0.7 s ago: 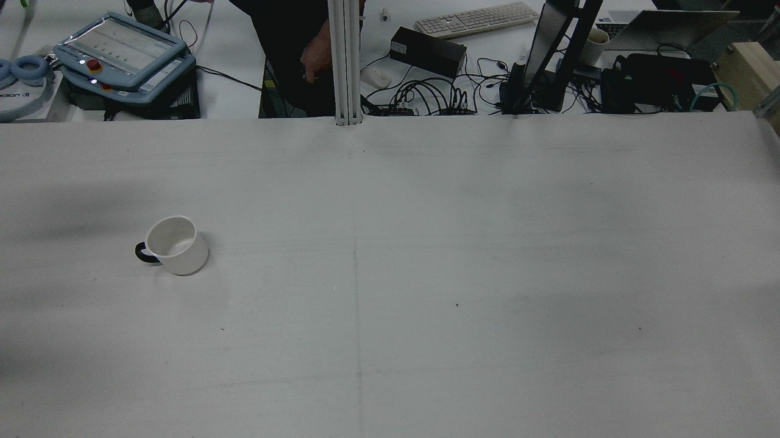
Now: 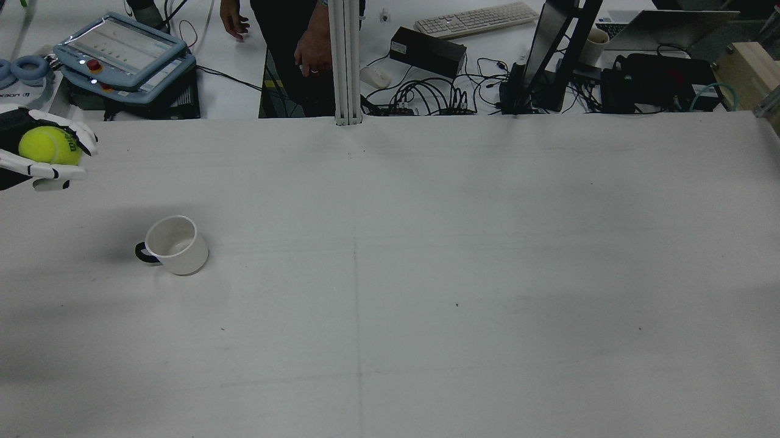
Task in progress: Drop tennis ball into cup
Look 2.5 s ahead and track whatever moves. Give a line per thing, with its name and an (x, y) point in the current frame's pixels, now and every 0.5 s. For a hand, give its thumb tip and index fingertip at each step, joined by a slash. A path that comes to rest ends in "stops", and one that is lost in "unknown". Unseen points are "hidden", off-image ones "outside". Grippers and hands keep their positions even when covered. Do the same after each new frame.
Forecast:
yellow tennis ball: (50, 148) (85, 171) (101, 178) (113, 183) (112, 186) (171, 237)
black and white robot hand: (85, 173)/(94, 152) (117, 194)/(126, 175) (132, 200)/(141, 182) (144, 204)/(154, 186) (141, 216)/(171, 157) (137, 217)/(165, 145)
human hand on the left: (249, 19)/(243, 40) (246, 41)/(243, 55) (245, 48)/(241, 61) stops
human hand on the right: (296, 62)/(303, 77) (307, 65)/(315, 76) (308, 68)/(317, 77) stops

